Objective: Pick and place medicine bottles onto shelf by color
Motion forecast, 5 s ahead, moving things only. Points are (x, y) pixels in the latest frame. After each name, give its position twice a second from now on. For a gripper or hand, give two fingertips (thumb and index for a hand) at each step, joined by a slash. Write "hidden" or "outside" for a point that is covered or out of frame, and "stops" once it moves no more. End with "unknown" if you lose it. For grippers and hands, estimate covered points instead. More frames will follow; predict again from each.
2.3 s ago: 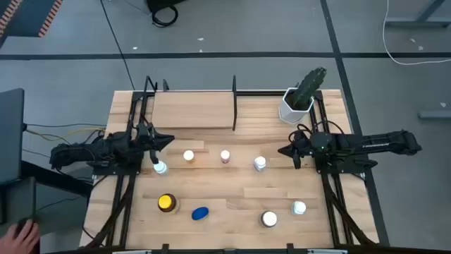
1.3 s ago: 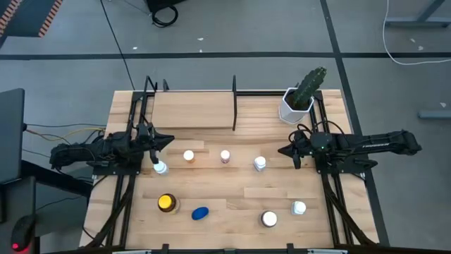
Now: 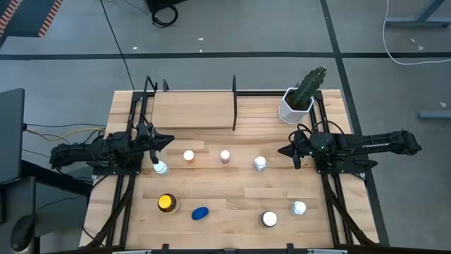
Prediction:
robot's left gripper: (174, 137)/(175, 138) (174, 137)/(175, 138) (164, 123)/(164, 124) (175, 115)/(175, 116) (198, 100)/(198, 101) (198, 94)/(198, 95) (187, 96)/(188, 99) (185, 106)/(187, 110) (184, 109)/(187, 116) (181, 125)/(188, 136) (178, 130)/(185, 139)
robot's right gripper: (278, 150)/(278, 150) (278, 150)/(278, 150) (278, 150)/(278, 150) (278, 150)/(278, 150) (275, 143)/(275, 143) (272, 118)/(272, 118) (249, 120)/(249, 119) (236, 139)/(240, 135) (242, 148)/(249, 141) (253, 153)/(258, 143) (241, 149)/(247, 139)

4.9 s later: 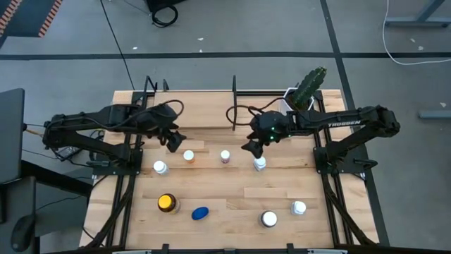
pink bottle with white cap: (225, 157) (225, 157) (225, 157) (225, 157) (225, 157) (225, 157) (225, 157) (226, 157) (222, 152) (217, 146) (212, 140)
robot's left gripper: (179, 128)/(186, 138) (171, 132)/(177, 143) (167, 135)/(173, 146) stops
robot's right gripper: (241, 148)/(247, 139) (228, 156)/(233, 145) (224, 162)/(227, 149) (223, 161)/(226, 148) (223, 162)/(226, 149) (223, 161)/(226, 149) (227, 163)/(230, 150) (223, 162)/(227, 150) (223, 161)/(226, 151) (219, 157)/(221, 149) (210, 139)/(214, 131)

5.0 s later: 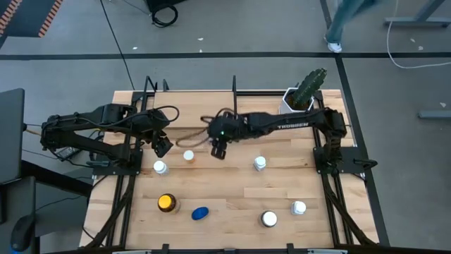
pink bottle with white cap: (212, 140) (206, 116) (209, 105) (211, 94) (213, 85) (215, 87) (216, 90) (218, 92) (220, 94) stops
hand on the right: outside outside outside outside (235, 249)/(246, 243) (234, 245)/(246, 239) (233, 241)/(245, 235) (233, 238)/(246, 231) (234, 238)/(247, 232) (236, 238)/(249, 232) (239, 245)/(251, 239)
robot's left gripper: (167, 135)/(173, 145) (167, 135)/(173, 145) (167, 135)/(173, 146) (167, 135)/(173, 146) (170, 130)/(177, 139) (173, 124)/(182, 130) stops
robot's right gripper: (210, 139)/(214, 131) (205, 115)/(210, 108) (202, 102)/(207, 96) (211, 87)/(216, 81) (211, 86)/(216, 80) (205, 82)/(209, 76) (213, 89)/(217, 84) (216, 94)/(221, 88) (218, 96)/(223, 90) (217, 95)/(223, 89) (217, 91)/(222, 85)

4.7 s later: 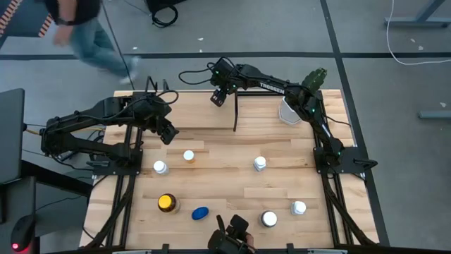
orange pill bottle: (189, 157) (189, 157) (189, 157) (189, 157) (189, 157) (189, 157) (189, 157) (190, 157) (191, 157) (195, 155) (205, 151)
robot's left gripper: (171, 123)/(179, 132) (172, 123)/(179, 132) (182, 129)/(187, 140) (184, 140)/(189, 156) (185, 143)/(188, 160) (182, 147)/(186, 163) (180, 151)/(182, 166) (186, 150)/(188, 165) (188, 152)/(189, 166) (193, 150)/(194, 159) (203, 131)/(203, 140)
robot's right gripper: (217, 96)/(222, 90) (217, 86)/(223, 80) (219, 101)/(223, 93) (232, 109)/(235, 100) (239, 118)/(241, 108) (238, 113)/(244, 105) (238, 119)/(244, 112) (238, 124)/(245, 117) (239, 128)/(247, 121) (240, 127)/(247, 119) (242, 120)/(249, 113)

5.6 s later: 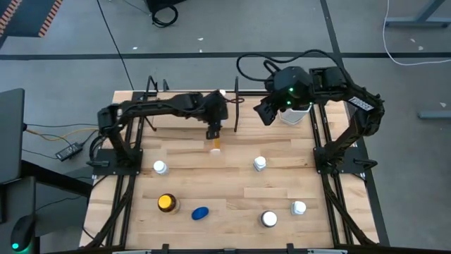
orange pill bottle: (216, 146) (220, 176) (226, 176) stops
white medicine bottle: (161, 168) (161, 168) (161, 168) (161, 168) (161, 168) (161, 168) (162, 168) (164, 167) (169, 162) (186, 144) (206, 128)
robot's left gripper: (222, 115)/(222, 126) (211, 128)/(211, 136) (182, 146)/(183, 153) (157, 157)/(156, 170) (153, 156)/(150, 174) (155, 156)/(157, 174) (158, 157)/(162, 173) (159, 162)/(163, 173) (166, 164)/(172, 171) (186, 143)/(192, 150) (207, 125)/(212, 133)
robot's right gripper: (255, 109)/(261, 102) (262, 105)/(268, 97) (254, 106)/(261, 98) (251, 105)/(258, 98) (252, 98)/(261, 93) (252, 98)/(261, 93) (253, 99)/(263, 94) (255, 100)/(264, 94) (257, 102)/(265, 94) (260, 97)/(266, 87) (270, 77)/(277, 68)

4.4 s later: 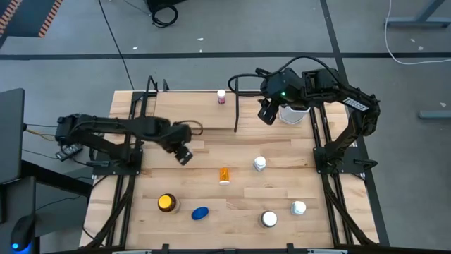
white medicine bottle: (181, 147) (204, 131) (214, 116) (220, 111) stops
robot's left gripper: (181, 147)/(187, 153) (204, 129)/(209, 137) (213, 112)/(217, 120) (218, 107)/(222, 115) (218, 107)/(221, 116) (216, 106)/(220, 117) (205, 110)/(212, 122) (203, 137)/(210, 149) (192, 148)/(195, 164) (194, 153)/(196, 167) (192, 157)/(196, 170)
robot's right gripper: (259, 100)/(265, 90) (268, 81)/(275, 72) (272, 74)/(281, 66) (276, 70)/(284, 62) (277, 70)/(285, 63) (276, 71)/(285, 64) (269, 97)/(275, 89) (260, 152)/(268, 140) (254, 161)/(265, 152) (256, 162)/(267, 156) (257, 166)/(268, 160)

